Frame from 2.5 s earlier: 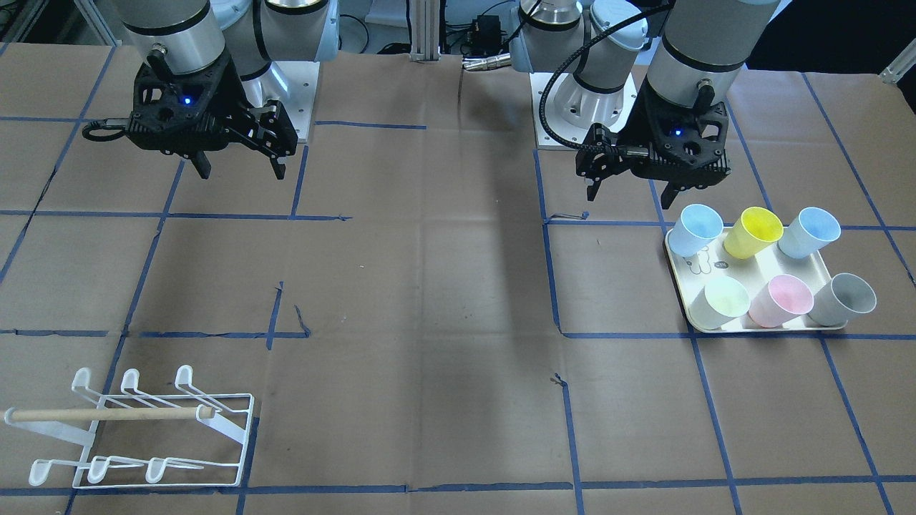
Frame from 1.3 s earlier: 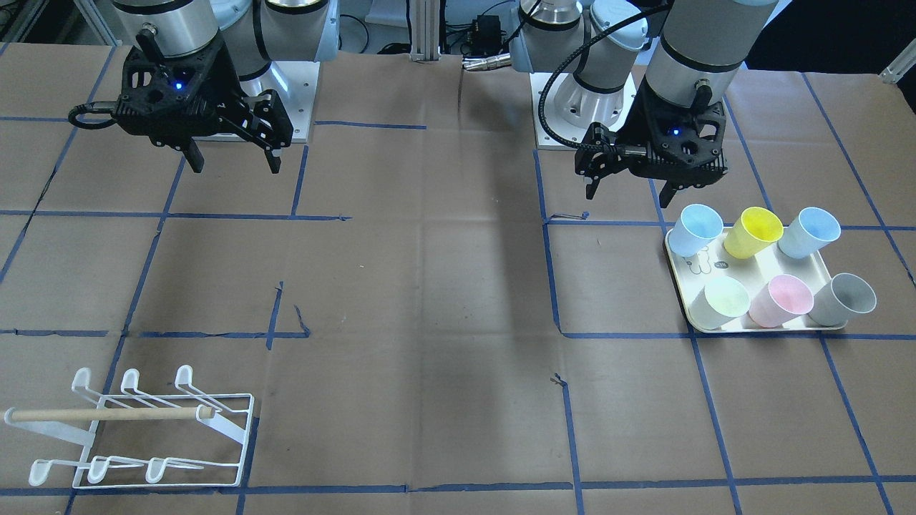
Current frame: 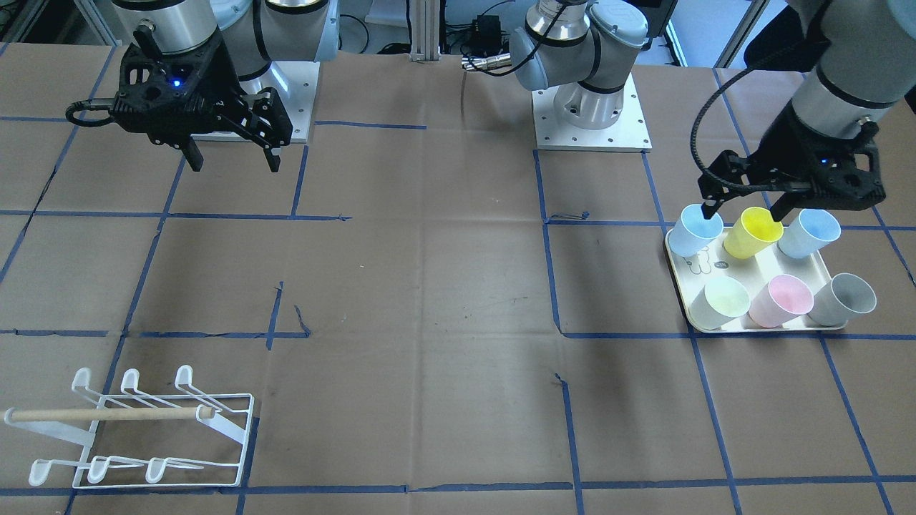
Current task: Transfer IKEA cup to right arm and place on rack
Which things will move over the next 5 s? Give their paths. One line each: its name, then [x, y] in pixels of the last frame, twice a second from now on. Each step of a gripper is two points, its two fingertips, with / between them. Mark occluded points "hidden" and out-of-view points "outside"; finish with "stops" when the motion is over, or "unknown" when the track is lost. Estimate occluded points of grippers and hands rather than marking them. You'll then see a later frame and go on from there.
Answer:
white plastic cup: [719, 302] [719, 302] [719, 302] [719, 302] [719, 302] [719, 302] [725, 301] [733, 299] [740, 298] [769, 277] [792, 261]
robot's left gripper: [777, 217]/[714, 215] [794, 244]/[734, 242] [762, 282]/[708, 281] [728, 285]/[679, 283] [728, 283]/[680, 282] [731, 287]/[685, 286] [727, 290]/[690, 290] [709, 292]/[702, 292] [722, 290]/[721, 290] [756, 258]/[755, 258] [782, 241]/[780, 241]
robot's right gripper: [275, 168]/[204, 168] [275, 168]/[205, 168] [276, 168]/[206, 168] [276, 169]/[207, 168] [277, 171]/[207, 171] [277, 172]/[207, 172] [278, 173]/[208, 173] [278, 174]/[209, 173] [277, 174]/[208, 174] [281, 194]/[211, 193] [299, 234]/[231, 239]

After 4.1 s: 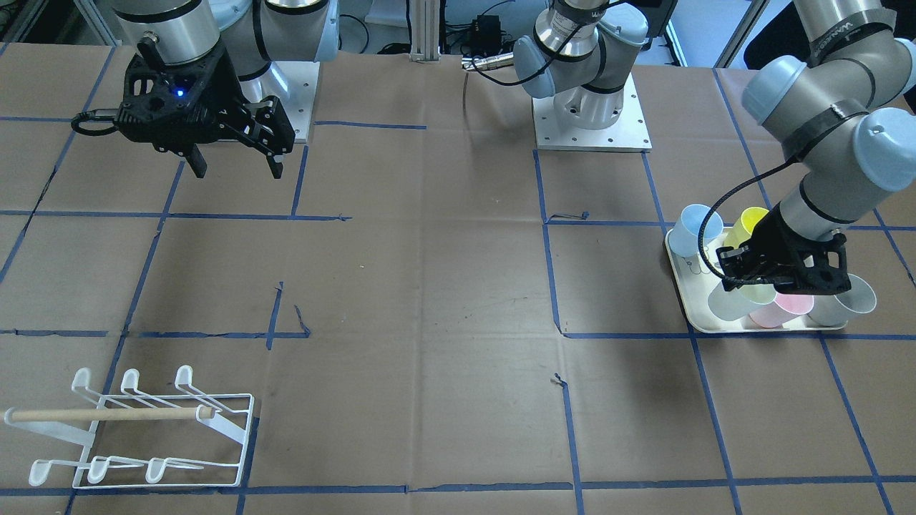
white plastic cup: [741, 298] [775, 272] [784, 268] [740, 314] [711, 362] [616, 333] [555, 300] [497, 267] [457, 246] [448, 242] [439, 238]
robot's left gripper: [727, 287]/[725, 287] [764, 251]/[762, 251] [777, 246]/[775, 246] [733, 290]/[731, 289] [703, 323]/[701, 321] [611, 296]/[609, 295] [532, 237]/[530, 236] [479, 218]/[478, 216] [455, 211]/[454, 210] [447, 208]/[446, 206] [447, 208]/[446, 206]
robot's right gripper: [277, 174]/[208, 174] [283, 204]/[213, 203] [308, 238]/[242, 246] [326, 236]/[276, 252] [319, 211]/[299, 235] [311, 200]/[323, 221] [311, 205]/[330, 223] [340, 206]/[354, 222] [353, 208]/[364, 221] [370, 206]/[379, 217] [389, 220]/[396, 227]

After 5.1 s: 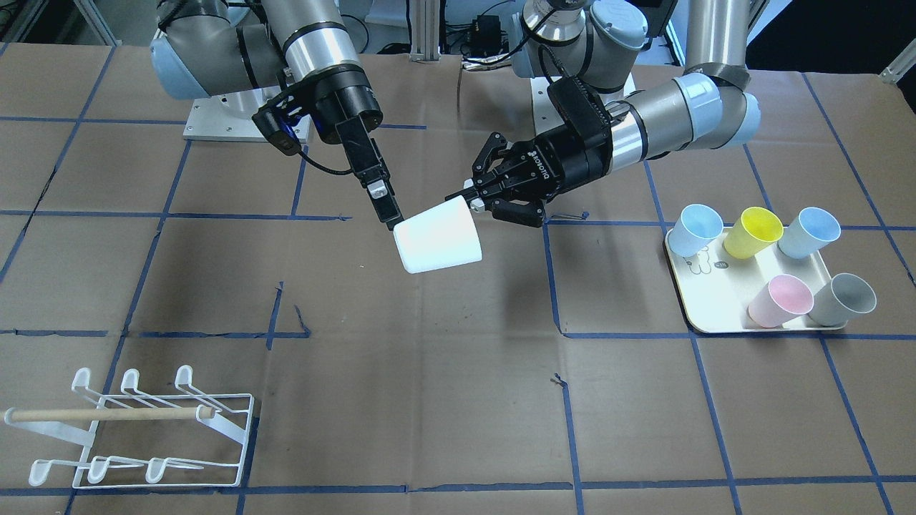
white plastic cup: [438, 237] [438, 237] [438, 237] [438, 237] [438, 236] [439, 235] [439, 235] [385, 268] [313, 310] [216, 355] [133, 399]
robot's left gripper: [447, 208]/[446, 206] [447, 208]/[446, 206] [447, 208]/[446, 206] [447, 207]/[446, 206] [447, 208]/[447, 206] [455, 221]/[445, 202] [490, 238]/[457, 180] [570, 269]/[523, 212] [623, 309]/[563, 262] [686, 321]/[618, 290] [707, 292]/[643, 281]
robot's right gripper: [394, 223]/[400, 230] [412, 237]/[415, 241] [424, 251]/[425, 253] [428, 254]/[428, 256] [430, 259]/[429, 260] [431, 258]/[430, 259] [431, 258]/[430, 260] [404, 275]/[401, 278] [309, 329]/[295, 335] [193, 396]/[159, 392] [109, 435]/[54, 429]

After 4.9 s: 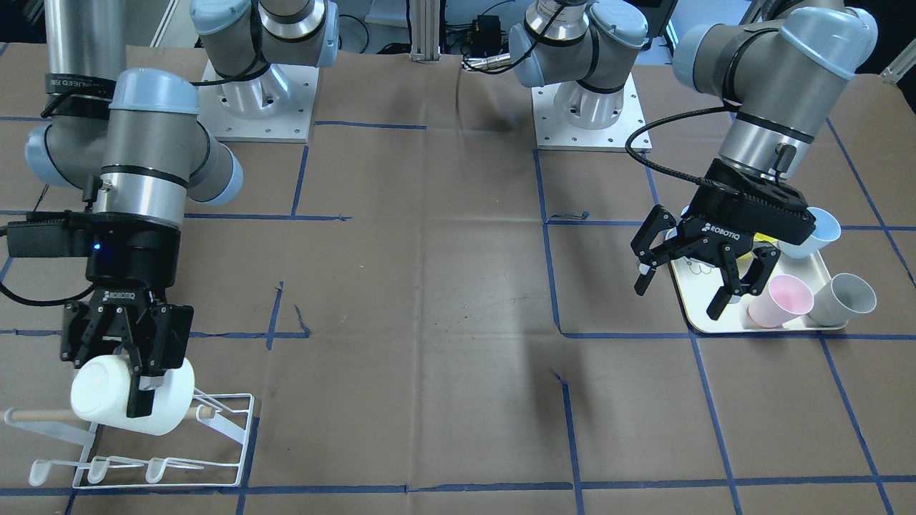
white plastic cup: [133, 395] [135, 426] [136, 457] [143, 473] [154, 473] [165, 472] stops
robot's left gripper: [709, 299]/[644, 285] [687, 241]/[623, 240] [680, 197]/[616, 201] [688, 187]/[623, 192] [748, 187]/[684, 191] [778, 187]/[719, 187] [767, 187]/[714, 186] [745, 200]/[695, 199] [716, 217]/[669, 216] [708, 227]/[662, 225] [700, 224]/[655, 222]
robot's right gripper: [113, 429]/[60, 423] [116, 472]/[57, 467] [134, 501]/[77, 497] [158, 490]/[104, 486] [168, 481]/[95, 476] [148, 480]/[67, 475] [190, 436]/[96, 440] [239, 358]/[153, 371] [295, 318]/[227, 341] [309, 302]/[262, 329] [311, 291]/[270, 321]

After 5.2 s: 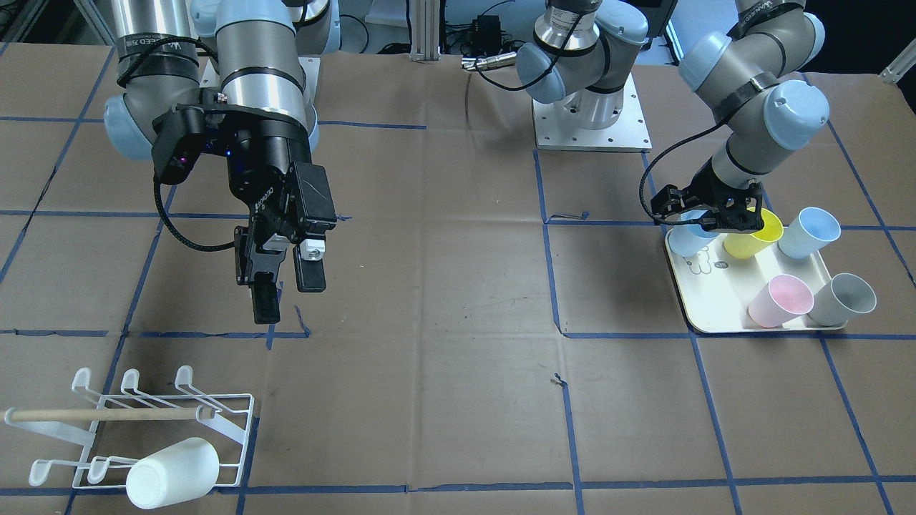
light blue plastic cup: [696, 230] [694, 233] [705, 233] [725, 250] [746, 272] [768, 294] [721, 308] [623, 298] [528, 285] [458, 251] [448, 246]
robot's left gripper: [700, 222]/[657, 221] [689, 222]/[668, 222] [687, 223]/[686, 223] [730, 206]/[729, 206] [795, 182]/[793, 182] [780, 250]/[779, 250] [710, 279]/[709, 277] [608, 263]/[606, 262] [525, 255]/[524, 254] [457, 223]/[457, 222] [445, 216]/[444, 215]
robot's right gripper: [310, 291]/[272, 321] [308, 294]/[278, 322] [307, 293]/[283, 321] [313, 284]/[299, 312] [313, 256]/[317, 282] [327, 243]/[342, 265] [327, 243]/[345, 265] [328, 245]/[345, 266] [335, 245]/[351, 265] [352, 242]/[370, 260] [359, 251]/[374, 261]

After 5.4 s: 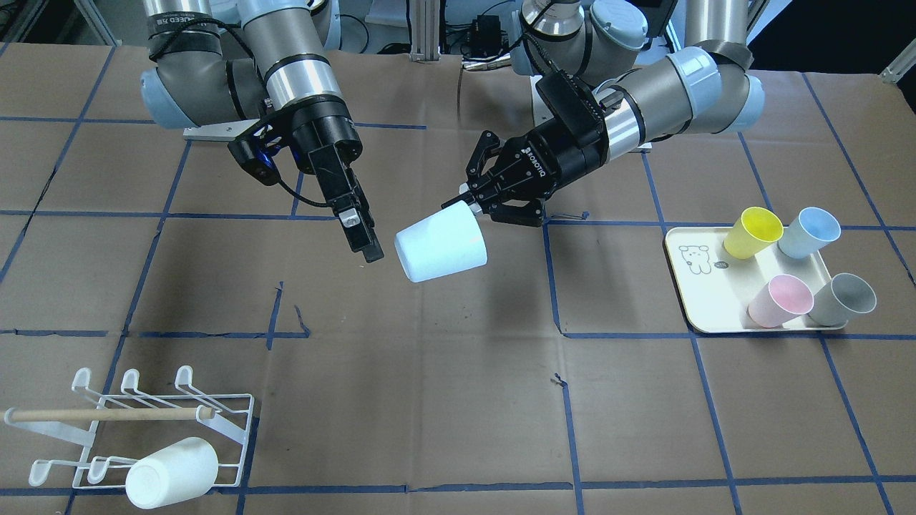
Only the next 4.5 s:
robot's left gripper: [444, 216]/[443, 214] [444, 216]/[444, 214] [444, 214]/[444, 213] [444, 213]/[444, 212] [444, 213]/[444, 211] [444, 213]/[444, 211] [444, 213]/[444, 211] [445, 212]/[444, 211] [451, 217]/[443, 202] [476, 232]/[442, 179]
robot's right gripper: [364, 250]/[376, 259] [385, 245]/[394, 252] [406, 242]/[410, 248] [411, 249]/[414, 254] [414, 255]/[417, 259] [420, 254]/[422, 258] [430, 255]/[430, 258] stops

